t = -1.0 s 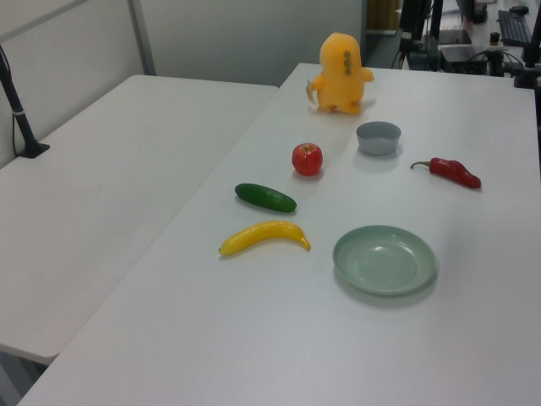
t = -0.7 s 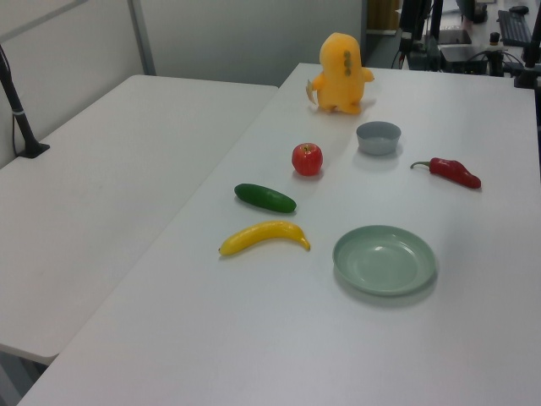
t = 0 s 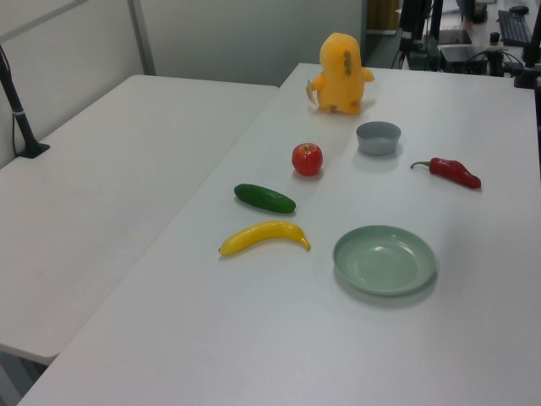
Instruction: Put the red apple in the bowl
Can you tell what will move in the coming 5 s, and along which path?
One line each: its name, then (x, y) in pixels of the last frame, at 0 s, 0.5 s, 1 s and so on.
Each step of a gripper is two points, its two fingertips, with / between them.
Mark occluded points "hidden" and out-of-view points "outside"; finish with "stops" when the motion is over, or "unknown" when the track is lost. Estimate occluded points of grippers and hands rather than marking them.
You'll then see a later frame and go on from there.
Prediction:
gripper: (415, 39)/(404, 51) (416, 40)/(405, 51) (414, 52)/(402, 64) (375, 59)/(359, 69) (344, 77)/(327, 87) (323, 109)/(306, 120) (314, 126)/(298, 139) (310, 134)/(293, 150) (311, 140)/(295, 158) (311, 146)/(298, 164) (310, 145)/(298, 162)

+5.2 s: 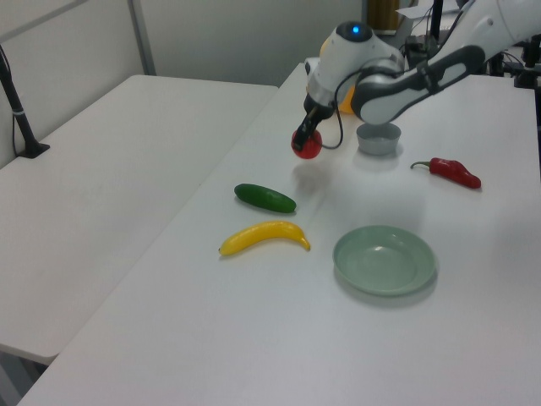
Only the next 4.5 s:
red apple: (307, 143) (323, 101) (350, 83) (376, 86) (383, 107) (377, 123) (381, 133) stops
gripper: (310, 133)/(298, 149) (329, 90)/(313, 104) (352, 74)/(338, 88) (382, 74)/(378, 88) (380, 102)/(377, 117) (376, 113)/(372, 129) (376, 108)/(372, 127) (378, 83)/(366, 99) (407, 44)/(385, 54) (431, 44)/(407, 54)

